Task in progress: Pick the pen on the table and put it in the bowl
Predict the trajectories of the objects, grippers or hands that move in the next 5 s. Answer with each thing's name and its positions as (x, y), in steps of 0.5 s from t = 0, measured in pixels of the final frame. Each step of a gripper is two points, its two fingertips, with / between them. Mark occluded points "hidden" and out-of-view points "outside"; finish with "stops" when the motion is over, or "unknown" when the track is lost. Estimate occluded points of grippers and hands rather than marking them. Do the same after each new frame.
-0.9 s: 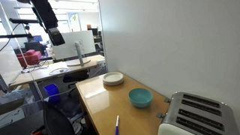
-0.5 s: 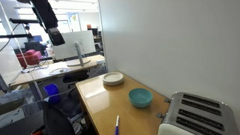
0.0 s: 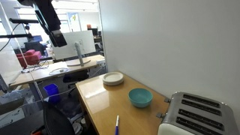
white pen with blue cap: (117, 125) (117, 125) (117, 125) (117, 125) (117, 125) (117, 125) (117, 125) (118, 125) (120, 126) (122, 123) (128, 101)
gripper: (64, 46)/(59, 46) (84, 65)/(73, 64) (98, 85)/(85, 84) (111, 99)/(96, 98) (121, 109)/(107, 107) (124, 115)/(110, 113) (125, 118)/(111, 117) (125, 120)/(113, 120) (124, 120)/(120, 120) (124, 117)/(122, 117) (129, 97)/(127, 98)

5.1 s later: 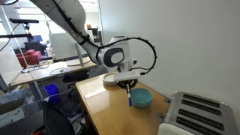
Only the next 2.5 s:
white pen with blue cap: (129, 96) (133, 92) (136, 94) (139, 97) stops
gripper: (130, 93)/(128, 93) (133, 90)/(131, 90) (136, 90)/(135, 91) (139, 88)/(134, 89) (146, 84)/(134, 85) (143, 77)/(130, 75)

